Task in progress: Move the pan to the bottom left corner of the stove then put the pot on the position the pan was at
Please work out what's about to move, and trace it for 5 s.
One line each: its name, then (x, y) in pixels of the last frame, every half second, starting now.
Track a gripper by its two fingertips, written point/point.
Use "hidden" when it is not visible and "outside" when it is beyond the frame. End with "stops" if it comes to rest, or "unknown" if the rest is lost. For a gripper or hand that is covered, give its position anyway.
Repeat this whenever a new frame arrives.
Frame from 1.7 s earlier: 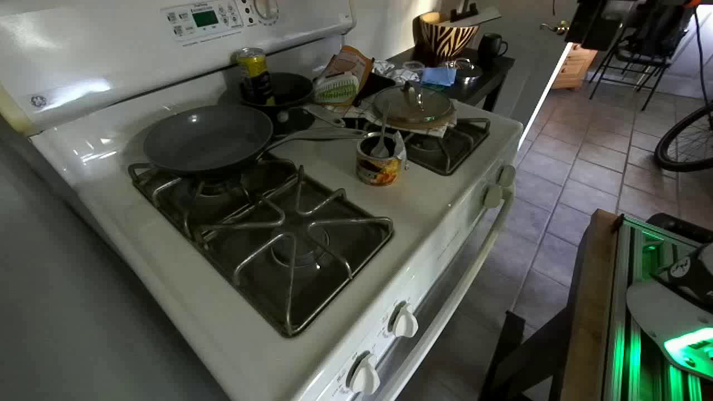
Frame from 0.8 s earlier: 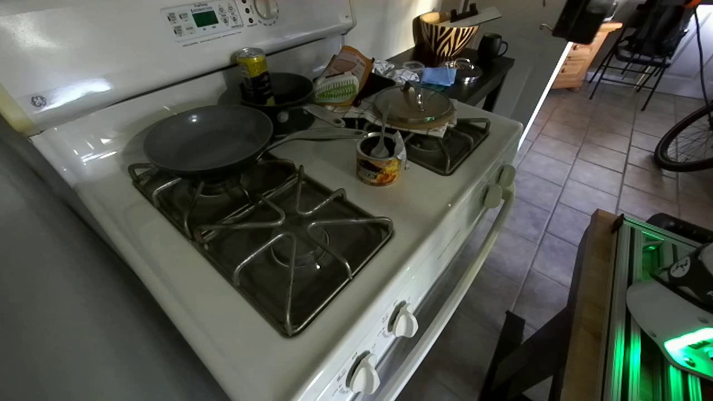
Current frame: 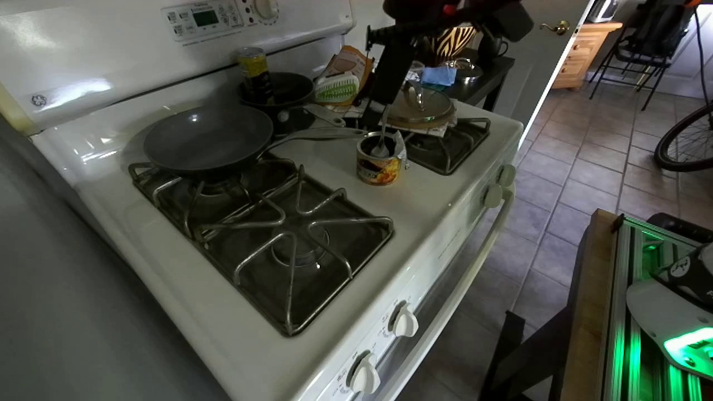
gray frying pan: (218, 140) (218, 140) (218, 140) (218, 140) (218, 140) (218, 140) (219, 140) (219, 139) (210, 143) (201, 147) (192, 133)
gripper: (374, 102)/(369, 126) (344, 88)/(332, 112) (312, 113)/(296, 140) (304, 132)/(288, 159) (321, 119)/(304, 146) (326, 148)/(309, 176) (320, 147)/(305, 166) (314, 165)/(310, 171) (299, 161)/(297, 163) (285, 153)/(283, 155) (285, 128)/(284, 130)

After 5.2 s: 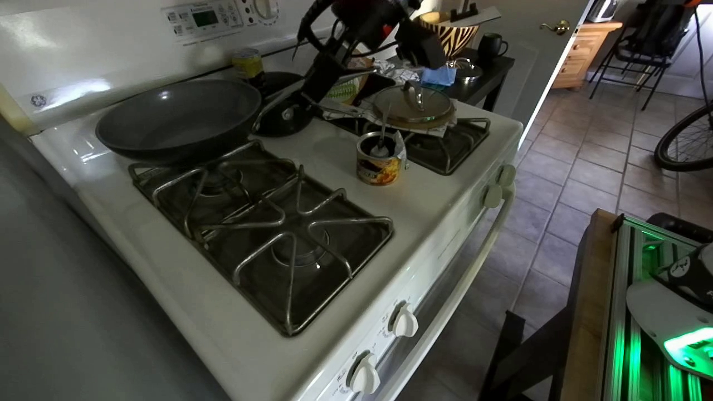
gray frying pan: (188, 120) (279, 123) (298, 131) (317, 162) (317, 194) (302, 215) (295, 217) stops
gripper: (295, 112)/(295, 114) (389, 92)/(392, 93) (413, 94)/(417, 94) (415, 116)/(419, 117) (397, 134)/(402, 136) (381, 151)/(385, 153) (372, 157)/(377, 158) (369, 160)/(374, 162) (358, 157)/(374, 165) (336, 122)/(372, 145) (333, 52)/(352, 77)

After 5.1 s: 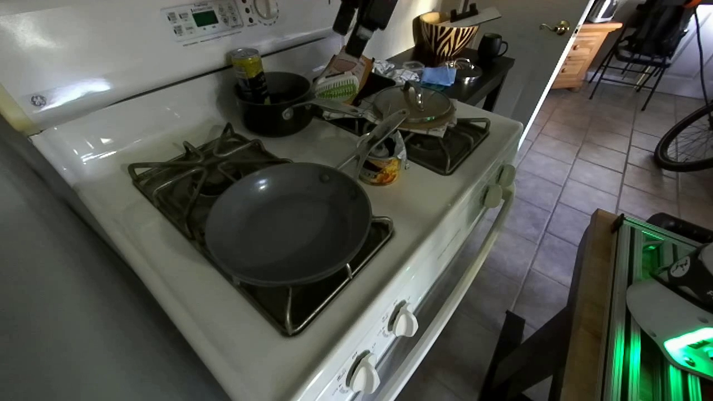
gripper: (339, 34)/(352, 56) (363, 17)/(365, 36) (360, 33)/(343, 50) (356, 74)/(326, 86) (353, 80)/(323, 92) (345, 97)/(314, 109) (339, 110)/(308, 123) (328, 119)/(311, 127) (316, 121)/(313, 122) (318, 119)/(315, 121) (326, 117)/(324, 118)

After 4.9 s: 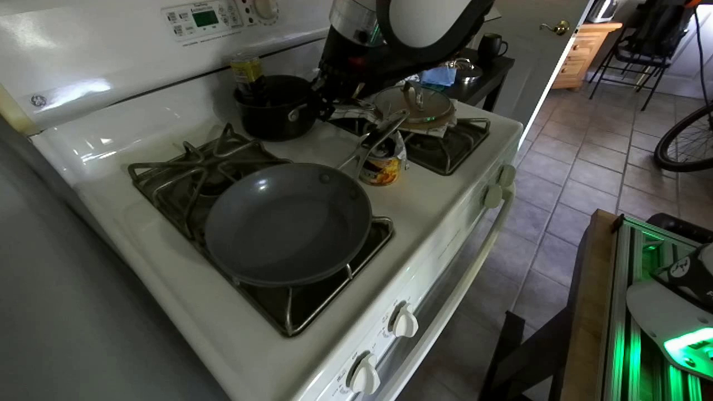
black pot: (283, 108) (284, 107) (282, 107) (282, 104) (282, 103) (282, 101) (273, 100) (241, 100) (216, 112) (203, 127) (199, 131)
yellow and black can: (250, 81) (251, 83) (245, 87) (243, 90) (243, 87) (244, 84) (234, 82) (197, 78) (168, 90) (154, 106) (150, 111)
gripper: (324, 119)/(321, 120) (333, 109)/(331, 111) (327, 105)/(325, 107) (330, 101)/(329, 103) (335, 90)/(333, 91) (343, 87)/(342, 89) (337, 87)/(337, 88) (311, 83)/(311, 85) (286, 93)/(286, 94) (277, 109)/(277, 111) (268, 113)/(268, 115)

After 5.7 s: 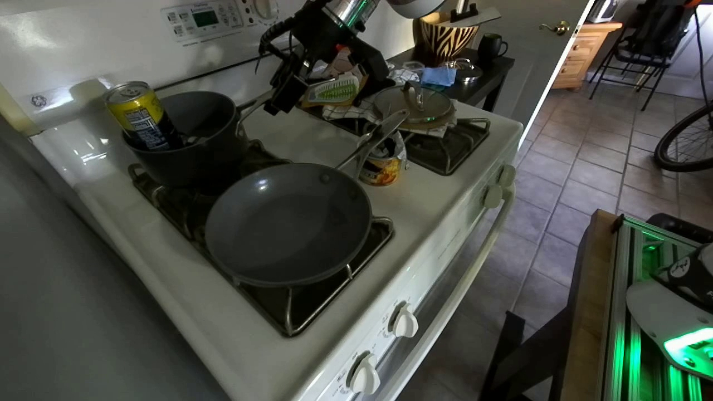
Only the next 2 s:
gripper: (267, 117)/(267, 119) (279, 118)/(280, 120) (287, 94)/(285, 110) (302, 38)/(290, 59) (354, 8)/(339, 26)

